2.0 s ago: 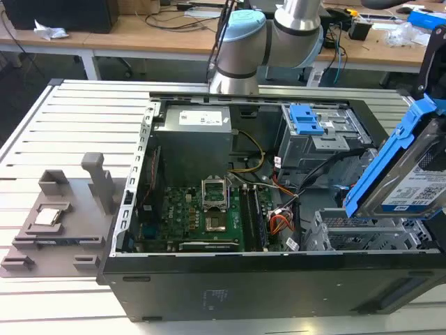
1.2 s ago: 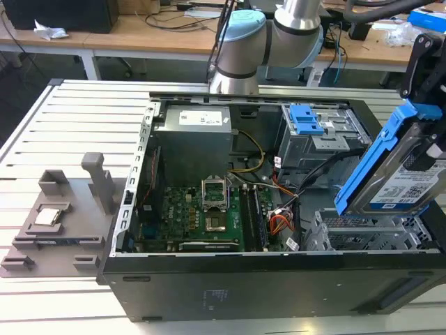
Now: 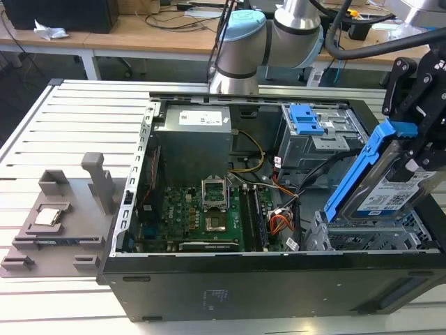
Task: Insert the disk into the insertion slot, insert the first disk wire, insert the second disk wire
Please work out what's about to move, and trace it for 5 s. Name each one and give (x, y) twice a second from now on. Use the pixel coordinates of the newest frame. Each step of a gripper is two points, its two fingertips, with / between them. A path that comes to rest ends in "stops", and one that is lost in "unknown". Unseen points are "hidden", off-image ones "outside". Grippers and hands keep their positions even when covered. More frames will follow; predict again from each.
hard disk in blue caddy: (394, 175) (388, 182) (382, 190) (370, 206) (350, 233) (346, 239) stops
gripper: (385, 158)/(397, 175) (382, 163)/(393, 180) (375, 172)/(385, 189) (372, 177)/(382, 194) (372, 177)/(382, 194) (372, 177)/(382, 194) (376, 186)/(377, 186) (376, 186)/(377, 186) (382, 187)/(383, 187) (381, 181)/(381, 181) (383, 173)/(383, 173)

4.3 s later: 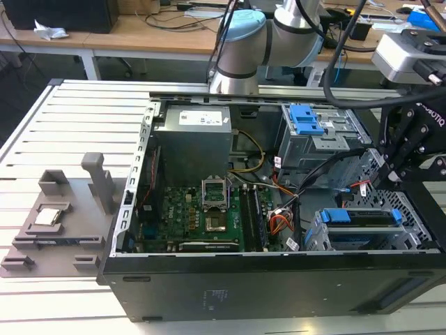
gripper: (382, 184)/(382, 184) (382, 176)/(382, 177) (383, 171)/(383, 172) (388, 171)/(388, 172) (385, 166)/(392, 177) (386, 171)/(395, 182) (383, 169)/(391, 179) (383, 173)/(391, 182) (385, 173)/(393, 182) (387, 176)/(391, 180) (389, 174)/(393, 177)

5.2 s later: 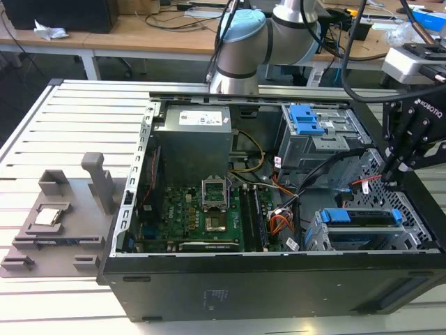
red disk power wire with black connector: (374, 179) (373, 181) (372, 183) (371, 186) (371, 189) (370, 192) (369, 195) (368, 198) (366, 200) (364, 202) (362, 204)
gripper: (389, 172)/(393, 176) (386, 174)/(389, 177) (387, 178)/(390, 182) (389, 183)/(393, 186) (391, 188)/(394, 192) (389, 190)/(392, 194) (386, 196)/(389, 200) (376, 200)/(379, 204) (376, 207)/(379, 212) stops

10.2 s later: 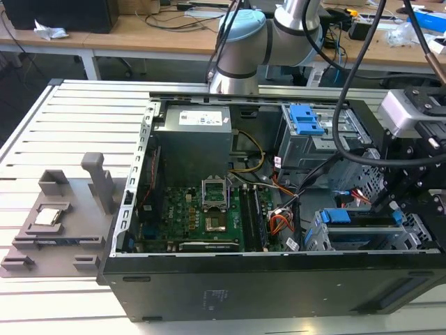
gripper: (382, 204)/(384, 208) (381, 205)/(383, 210) (381, 205)/(383, 210) (380, 206)/(382, 211) (379, 208)/(381, 212) (378, 208)/(381, 213) (379, 203)/(384, 213) (385, 192)/(390, 201) (391, 189)/(391, 189) stops

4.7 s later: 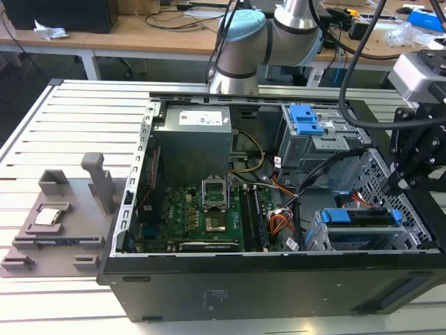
gripper: (391, 189)/(392, 189) (391, 188)/(392, 189) (389, 185)/(394, 193) (375, 184)/(380, 193) (366, 184)/(371, 193) (362, 184)/(366, 193) (357, 183)/(361, 191) (350, 179)/(354, 187) (347, 185)/(352, 192) stops

